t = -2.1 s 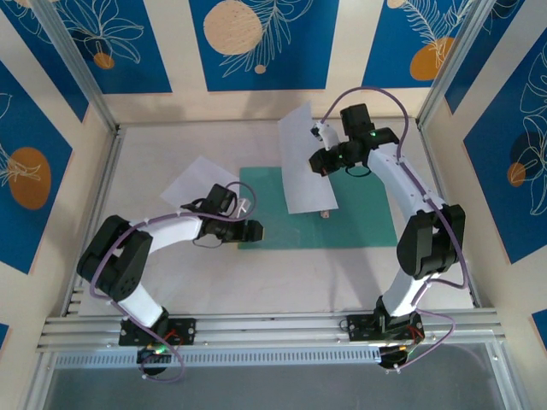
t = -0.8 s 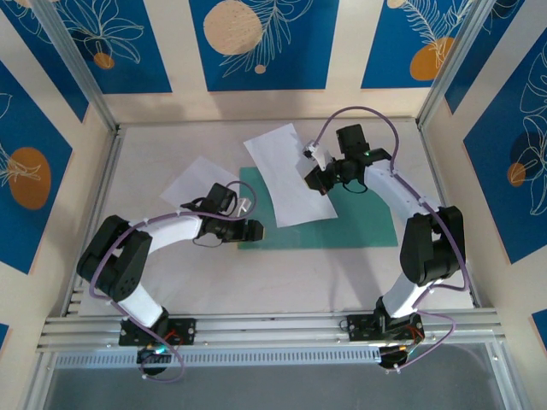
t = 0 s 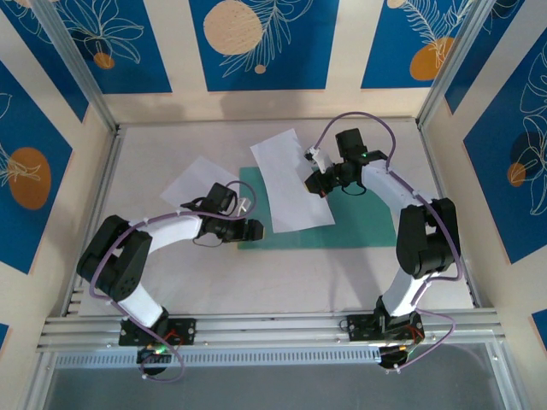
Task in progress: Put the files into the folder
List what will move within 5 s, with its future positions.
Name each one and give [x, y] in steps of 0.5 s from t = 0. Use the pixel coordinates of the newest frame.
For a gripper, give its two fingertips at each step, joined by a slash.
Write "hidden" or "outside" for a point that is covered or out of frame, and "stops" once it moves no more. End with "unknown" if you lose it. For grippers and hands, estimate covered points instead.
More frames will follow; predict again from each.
white paper sheet: [291, 182] [291, 183] [290, 184] [289, 185] [288, 185] [289, 187] [289, 191] [288, 195] [285, 196] stops
robot's right gripper: [305, 186]/[305, 186] [305, 188]/[306, 188] [304, 187]/[304, 187] [299, 190]/[300, 190] [302, 190]/[302, 189] [301, 191]/[302, 191] stops

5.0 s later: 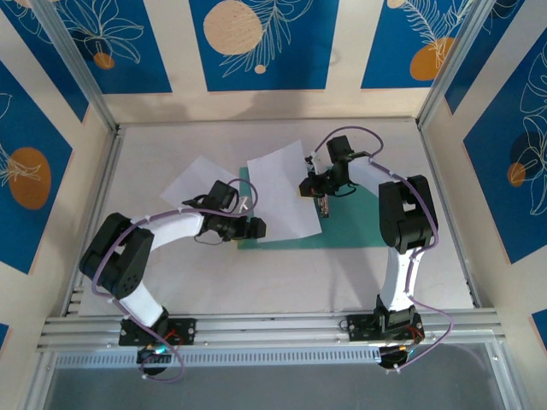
white paper sheet: [282, 194] [280, 196] [279, 198] [279, 199] [280, 201] [279, 202] [278, 202] [277, 202] [275, 204] stops
robot's left gripper: [245, 236]/[264, 234] [245, 236]/[264, 234] [244, 237]/[263, 235] [244, 238]/[263, 235] [244, 239]/[263, 236] [244, 239]/[264, 236] [244, 239]/[265, 236] [244, 239]/[265, 236] [241, 240]/[263, 237] [233, 240]/[254, 238] [236, 242]/[253, 240]
robot's right gripper: [299, 194]/[300, 194] [295, 197]/[295, 197] [294, 198]/[295, 198] [293, 198]/[298, 199] [297, 203]/[301, 204] [299, 207]/[300, 208] [299, 205]/[300, 205] [295, 208]/[296, 208] [293, 210]/[294, 210] stops

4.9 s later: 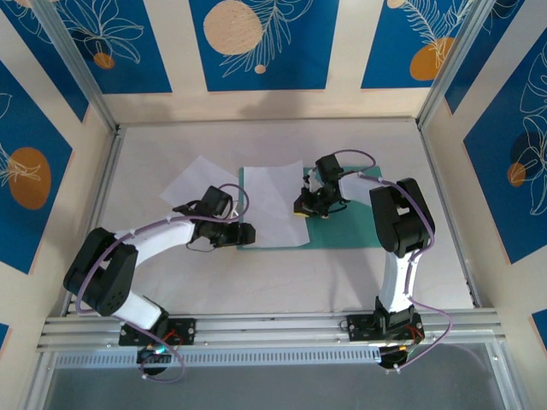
robot's left gripper: [235, 242]/[253, 240] [236, 243]/[252, 242] [237, 243]/[253, 241] [238, 227]/[255, 225] [273, 207]/[293, 207] [292, 205]/[312, 206] [291, 212]/[311, 214] [286, 214]/[306, 215] [283, 211]/[303, 213] [289, 212]/[307, 215] [287, 213]/[305, 217]
robot's right gripper: [294, 212]/[295, 213] [293, 214]/[293, 214] [291, 213]/[297, 215] [311, 191]/[321, 196] [328, 197]/[337, 203] [330, 207]/[339, 215] stops

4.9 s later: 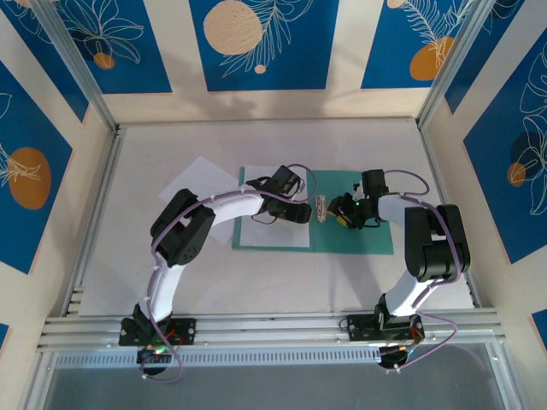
robot's left gripper: [288, 212]/[305, 217] [285, 213]/[303, 218] [282, 214]/[300, 220] [286, 217]/[302, 223] [284, 217]/[301, 225] [278, 214]/[296, 219] [268, 210]/[289, 217] [269, 212]/[288, 220] [272, 212]/[290, 223] [276, 210]/[293, 223] [278, 209]/[297, 224]

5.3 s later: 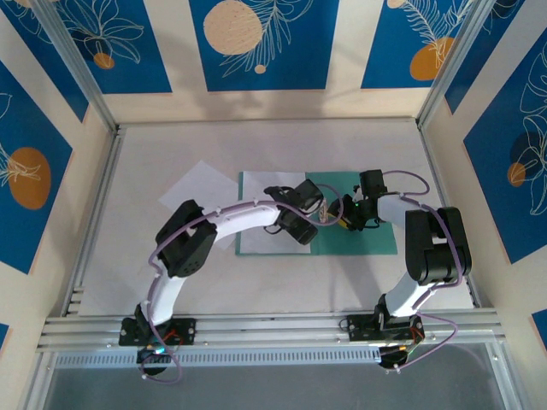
white paper sheet: [274, 212] [274, 211] [274, 210] [274, 210] [273, 209] [273, 209] [272, 207] [270, 205] stops
robot's left gripper: [289, 218]/[306, 234] [287, 223]/[303, 239] [286, 222]/[302, 238] [283, 221]/[299, 237] [278, 207]/[294, 216] [278, 208]/[293, 217] [273, 208]/[289, 216] [270, 205]/[286, 213] [269, 206]/[286, 213] [263, 203]/[282, 211] [262, 198]/[283, 205]

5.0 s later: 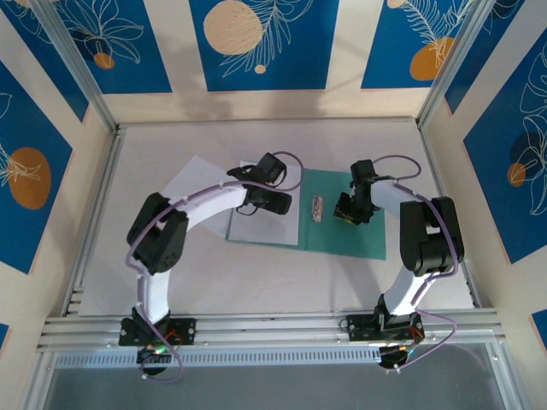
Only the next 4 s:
robot's left gripper: [262, 198]/[283, 205] [225, 226]/[240, 227] [226, 234]/[236, 233] [229, 233]/[238, 232] [229, 233]/[238, 232] [229, 233]/[239, 231] [239, 212]/[254, 212] [277, 215]/[291, 217] [281, 217]/[294, 219]
robot's right gripper: [339, 216]/[346, 219] [311, 196]/[319, 199] [280, 204]/[288, 206] [277, 200]/[284, 202] [279, 205]/[287, 207] [281, 207]/[289, 209] [297, 190]/[305, 193] [330, 219]/[337, 223] [333, 222]/[340, 226]

